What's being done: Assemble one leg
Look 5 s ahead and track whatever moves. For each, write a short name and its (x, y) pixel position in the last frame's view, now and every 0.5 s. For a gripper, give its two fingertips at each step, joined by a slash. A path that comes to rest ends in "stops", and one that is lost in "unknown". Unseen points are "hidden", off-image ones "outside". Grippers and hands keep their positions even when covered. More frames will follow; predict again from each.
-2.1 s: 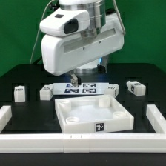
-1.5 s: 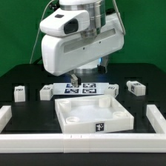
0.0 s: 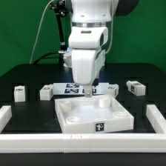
white square tabletop: (93, 114) (93, 114) (93, 114) (93, 114) (93, 114) (93, 115) (95, 116) (106, 118) (117, 121) (121, 121) (121, 121)
gripper: (89, 96)/(94, 86) (89, 98)/(92, 88) (87, 101)/(80, 91) (86, 109)/(80, 98) (83, 108)/(80, 99) (82, 104)/(81, 103) (82, 104)/(81, 103) (100, 108)/(100, 107) (113, 110)/(113, 108) (112, 111)/(111, 108) (113, 115)/(110, 104)

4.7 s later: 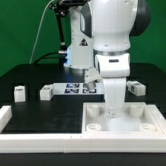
gripper: (112, 113)/(111, 106) (113, 116)/(110, 104) (113, 104)/(113, 94) (113, 92)/(116, 83) (109, 91)/(123, 84) (126, 87)/(144, 82) (131, 84)/(149, 80) (138, 83)/(155, 80) (134, 82)/(151, 79) (130, 83)/(147, 80) (129, 87)/(146, 83)

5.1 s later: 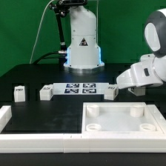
white table leg with tags: (136, 88) (136, 88) (137, 88) (137, 85) (139, 79) (138, 76) (141, 75) (142, 73) (144, 74) (139, 73) (142, 76)
gripper: (130, 87)/(146, 84) (131, 89)/(144, 86) (134, 88)/(141, 87) (134, 84)/(142, 83) (135, 77)/(143, 76) (134, 77)/(143, 76) (136, 75)/(145, 74) (137, 71)/(146, 69) (138, 73)/(148, 71) (131, 69)/(142, 68) (135, 74)/(147, 72)

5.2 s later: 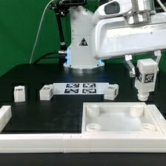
white table leg with tags: (146, 79) (149, 81) (148, 92) (150, 106) (151, 111) (152, 112) stops
gripper: (139, 76)/(152, 74) (141, 76)/(154, 74) (139, 91)/(152, 89) (142, 104)/(155, 101) (142, 109)/(155, 106) (140, 109)/(157, 106) (134, 110)/(163, 105) (139, 101)/outside (142, 102)/outside (140, 103)/outside (136, 104)/(164, 98)

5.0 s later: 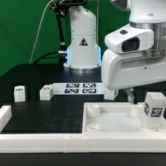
gripper: (136, 104)/(164, 98) (134, 104)/(162, 99) (136, 108)/(165, 104) (139, 108)/(160, 105) (143, 107)/(156, 106) (145, 107)/(159, 107) (146, 105)/(160, 109) (142, 105)/outside (136, 108)/outside (137, 111)/(164, 105) (141, 112)/(158, 105)

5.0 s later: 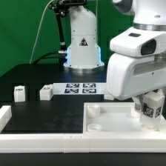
gripper: (141, 112)/(158, 105) (145, 110)/(155, 107) (142, 109)/(157, 109) (144, 107)/(158, 110) (148, 106)/(158, 112) (143, 103)/outside (137, 107)/outside (132, 111)/(164, 108) (138, 111)/(160, 106) (142, 110)/(155, 108) (142, 109)/(157, 110)

